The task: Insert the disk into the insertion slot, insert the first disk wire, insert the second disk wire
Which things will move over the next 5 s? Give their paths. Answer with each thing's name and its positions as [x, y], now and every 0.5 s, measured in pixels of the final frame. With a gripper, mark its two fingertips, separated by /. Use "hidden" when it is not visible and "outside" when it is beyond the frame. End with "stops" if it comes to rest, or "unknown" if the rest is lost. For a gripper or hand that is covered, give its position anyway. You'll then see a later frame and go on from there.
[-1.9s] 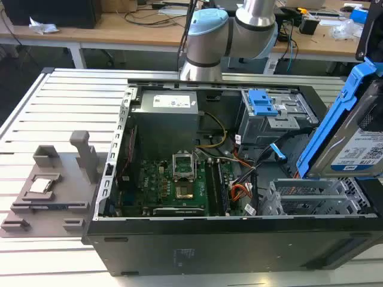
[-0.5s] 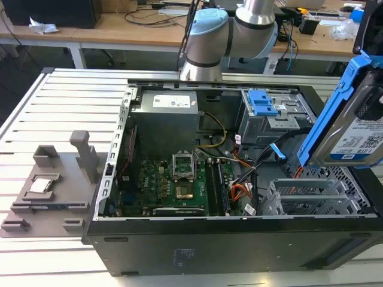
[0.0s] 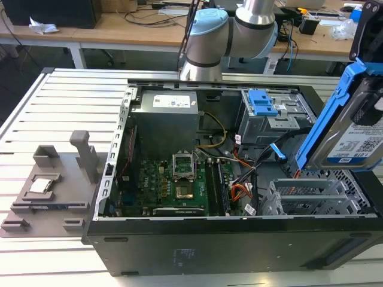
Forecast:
hard disk in blue caddy: [360, 121] [357, 126] [354, 130] [351, 133] [349, 136] [347, 138] [344, 141] [341, 144] [338, 147] [334, 151] [331, 155]
gripper: [351, 104]/[363, 119] [348, 109]/[359, 124] [345, 113]/[356, 128] [342, 117]/[353, 132] [341, 119]/[352, 134] [339, 122]/[350, 136] [338, 124]/[348, 139] [335, 127]/[346, 142] [332, 131]/[341, 146] [324, 135]/[333, 150] [322, 139]/[331, 154]

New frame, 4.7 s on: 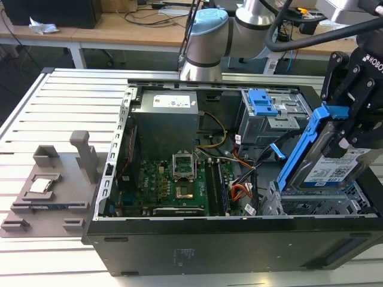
hard disk in blue caddy: [333, 152] [330, 156] [327, 160] [325, 163] [324, 165] [322, 167] [321, 169] [319, 171] [316, 175] [314, 178] [309, 188]
gripper: [323, 136]/[333, 151] [321, 140]/[330, 155] [318, 146]/[326, 161] [316, 149]/[324, 164] [314, 152]/[322, 167] [312, 154]/[320, 169] [311, 157]/[318, 172] [309, 159]/[317, 174] [306, 165]/[313, 180] [304, 168]/[310, 182] [304, 168]/[311, 183]

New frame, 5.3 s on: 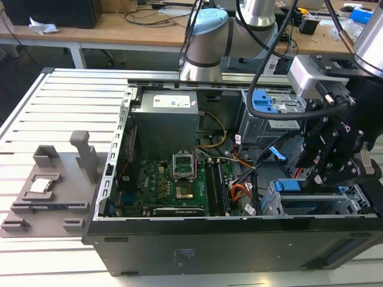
gripper: [303, 166]/[312, 185] [303, 166]/[311, 184] [306, 175]/[307, 176] [307, 175]/[307, 176] [309, 175]/[309, 175] [316, 174]/[316, 175] [321, 175]/[321, 175] [319, 179]/[319, 179] [325, 180]/[325, 180] stops

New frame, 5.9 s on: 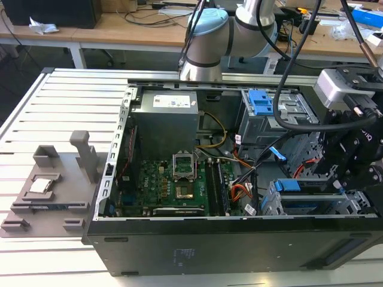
gripper: [322, 173]/[329, 187] [319, 167]/[327, 184] [316, 161]/[324, 177] [318, 153]/[327, 168] [319, 151]/[328, 166] [323, 149]/[333, 164] [328, 149]/[338, 164] [331, 150]/[342, 164] [335, 151]/[347, 166] [336, 152]/[347, 166] [339, 156]/[343, 162]

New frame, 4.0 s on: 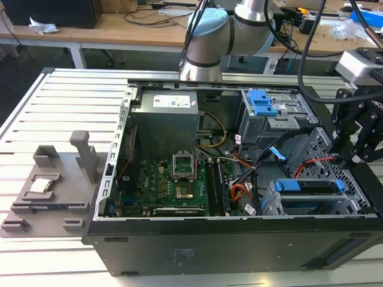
red disk power cable with black connector: [317, 163] [317, 163] [317, 163] [316, 163] [315, 164] [313, 166] [312, 168] [311, 169] [310, 170] stops
gripper: [335, 151]/[347, 166] [336, 152]/[347, 166] [339, 156]/[343, 162] [340, 157]/[342, 161] [340, 158]/[342, 161] [341, 157]/[343, 160] [334, 158]/[337, 161] [332, 167]/[334, 170] [329, 175]/[332, 178] [328, 173]/[330, 177] [325, 174]/[326, 177]

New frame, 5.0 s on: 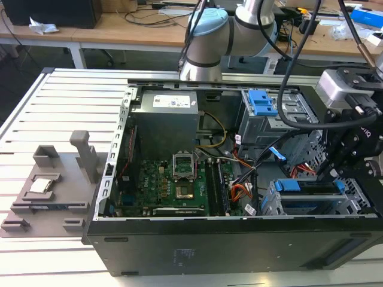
gripper: [325, 174]/[326, 177] [322, 175]/[324, 179] [323, 175]/[325, 179] [324, 176]/[326, 180] [325, 175]/[326, 179] [324, 176]/[326, 180] [323, 178]/[325, 181] [322, 179]/[324, 182] [326, 170]/[330, 177] [333, 162]/[333, 162] [333, 161]/[333, 162]

